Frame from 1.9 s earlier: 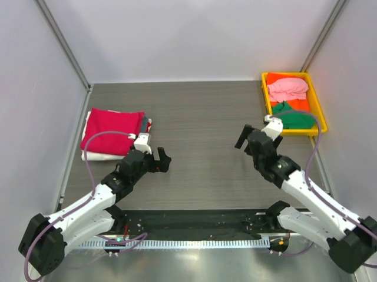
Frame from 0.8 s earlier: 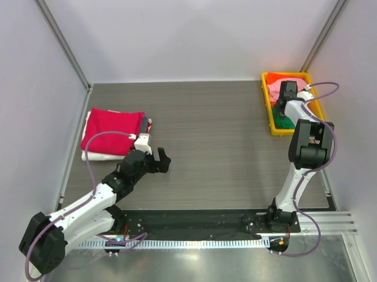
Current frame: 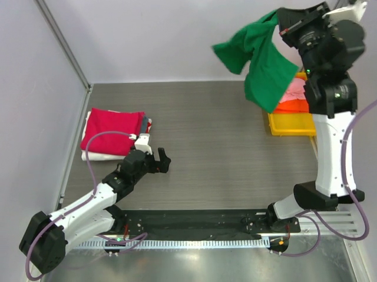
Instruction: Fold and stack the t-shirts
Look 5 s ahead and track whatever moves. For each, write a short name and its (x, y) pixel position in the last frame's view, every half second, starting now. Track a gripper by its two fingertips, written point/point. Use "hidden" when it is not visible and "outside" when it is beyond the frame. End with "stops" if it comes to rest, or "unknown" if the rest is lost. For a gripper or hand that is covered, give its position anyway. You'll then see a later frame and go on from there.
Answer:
green t-shirt: (261, 61) (221, 128) (213, 150) (213, 150) (213, 150) (213, 150) (212, 150) (213, 142) (204, 118) (198, 104) (224, 124)
robot's left gripper: (152, 157)/(170, 159) (148, 154)/(167, 155) (155, 154)/(173, 154) (165, 150)/(182, 149) (160, 142)/(174, 140) (161, 138)/(169, 136) (168, 139)/(168, 139) (175, 123)/(175, 123) (161, 63)/(161, 63) (118, 50)/(118, 50) (136, 70)/(136, 70)
robot's right gripper: (279, 11)/(279, 11) (246, 112)/(258, 121) (244, 150)/(257, 159) (233, 169)/(243, 173) (222, 175)/(234, 176) (219, 176)/(229, 176) (222, 177)/(226, 177) (232, 165)/(232, 165) (254, 129)/(255, 129) (273, 93)/(273, 94) (374, 57)/(374, 58)

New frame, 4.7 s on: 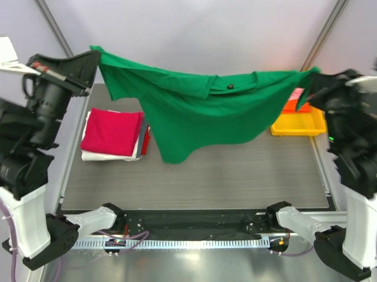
green t-shirt: (199, 103) (241, 137) (248, 148) (245, 145) (247, 142) (230, 148) (220, 152) stops
stack of folded t-shirts with red top: (115, 135) (115, 135) (115, 135) (115, 135) (115, 135) (115, 135) (115, 135) (115, 135) (115, 135) (98, 139) (87, 145)
robot's left gripper: (101, 48)/(101, 48) (177, 110)/(177, 110) (171, 141)/(171, 141) (180, 163)/(180, 163) (191, 184)/(191, 184) (153, 184)/(172, 181) (151, 153)/(163, 153) (167, 141)/(169, 141) (155, 139)/(156, 138) (133, 138)/(134, 137) (146, 134)/(156, 129)
robot's right gripper: (313, 73)/(314, 73) (331, 70)/(332, 70) (275, 90)/(276, 90) (318, 97)/(318, 98) (268, 54)/(268, 54) (189, 100)/(202, 103) (210, 117)/(223, 119) (220, 135)/(233, 136) (223, 140)/(236, 142) (228, 143)/(243, 147) (255, 143)/(270, 152)

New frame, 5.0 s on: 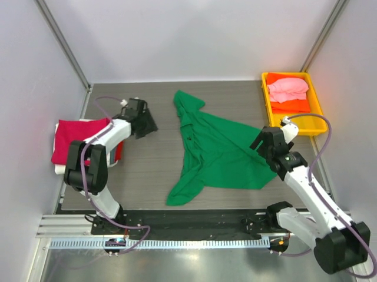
green t-shirt: (220, 152) (220, 152) (219, 152) (201, 147) (193, 145) (191, 145) (199, 137) (196, 136) stops
robot's left gripper: (146, 134)/(156, 129) (175, 121)/(184, 117) (184, 128)/(184, 128) (149, 114)/(149, 114) (145, 127)/(145, 127) (143, 128)/(143, 128) (139, 118)/(139, 118) (128, 124)/(144, 116) (164, 141)/(181, 139) (149, 157)/(169, 154) (136, 162)/(156, 157)
robot's right gripper: (255, 143)/(270, 152) (264, 134)/(277, 142) (264, 134)/(276, 142) (259, 137)/(271, 145) (252, 130)/(262, 136) (251, 127)/(254, 129) (255, 87)/(257, 88) (252, 108)/(268, 117) (262, 151)/(269, 157) (254, 158)/(261, 162) (252, 153)/(256, 156)

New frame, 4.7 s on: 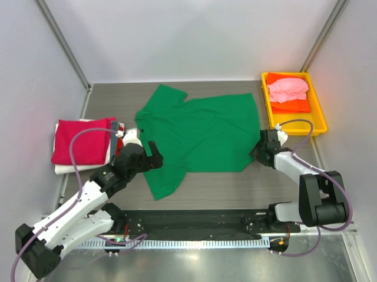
green t-shirt: (196, 136) (194, 135) (191, 134) (188, 133) (188, 133) (188, 133) (188, 133) (188, 133) (189, 133) (192, 134) (194, 135)
robot's left gripper: (142, 160)/(162, 156) (134, 163)/(154, 158) (134, 164)/(154, 159) (134, 164)/(154, 160) (134, 165)/(155, 160) (133, 165)/(153, 160) (133, 165)/(154, 160) (133, 165)/(154, 160) (135, 172)/(154, 165) (144, 188)/(158, 183) (152, 199)/(162, 196)
robot's right gripper: (252, 155)/(259, 159) (255, 152)/(255, 152) (251, 134)/(251, 134) (238, 122)/(251, 128) (241, 133)/(253, 141) (240, 129)/(245, 134) (244, 128)/(251, 134) (250, 129)/(252, 132) (255, 131)/(255, 131) (264, 143)/(264, 143) (266, 148)/(266, 148)

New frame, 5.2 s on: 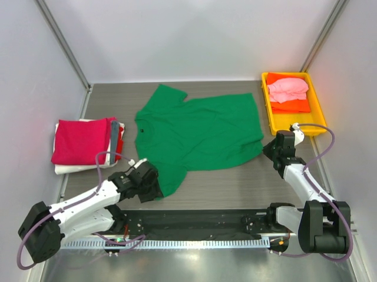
green t-shirt: (194, 135) (194, 135) (194, 135) (194, 135) (197, 133) (194, 116) (188, 104) (194, 138) (201, 139) (238, 116) (247, 109)
robot's left gripper: (154, 198)/(162, 195) (156, 196)/(160, 194) (155, 194)/(161, 192) (160, 192)/(160, 192) (156, 169)/(156, 169) (148, 105)/(148, 105) (128, 80)/(129, 80) (54, 63)/(54, 63) (137, 58)/(137, 58) outside (169, 112)/(185, 104)
robot's right gripper: (266, 148)/(266, 148) (266, 147)/(266, 147) (265, 147)/(265, 147) (265, 147)/(265, 147) (265, 151)/(265, 151) (267, 100)/(267, 100) (275, 89)/(275, 89) (343, 87)/(343, 87) (282, 82)/(282, 82) (286, 50)/(286, 50) (266, 79)/(266, 79)

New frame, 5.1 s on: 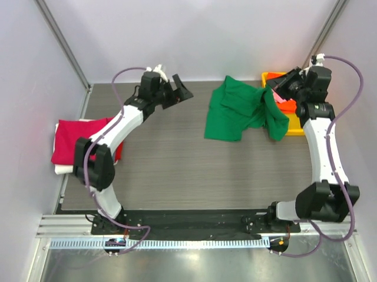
green t-shirt: (246, 110) (242, 111) (240, 112) (240, 112) (238, 112) (231, 118) (212, 142) (208, 148) stops
robot's left gripper: (178, 102)/(192, 96) (210, 97)/(219, 91) (206, 115)/(217, 108) (206, 120)/(217, 115) (208, 123)/(219, 118) (196, 132)/(209, 130) (172, 163)/(186, 162) (166, 150)/(180, 147) (170, 144)/(180, 141) (176, 144)/(185, 142) (180, 143)/(184, 142)
robot's right gripper: (268, 82)/(268, 82) (269, 107)/(269, 107) (268, 114)/(268, 114) (267, 117)/(267, 117) (267, 117)/(267, 117) (266, 118)/(266, 118) (263, 125)/(263, 125) (261, 131)/(261, 131) stops

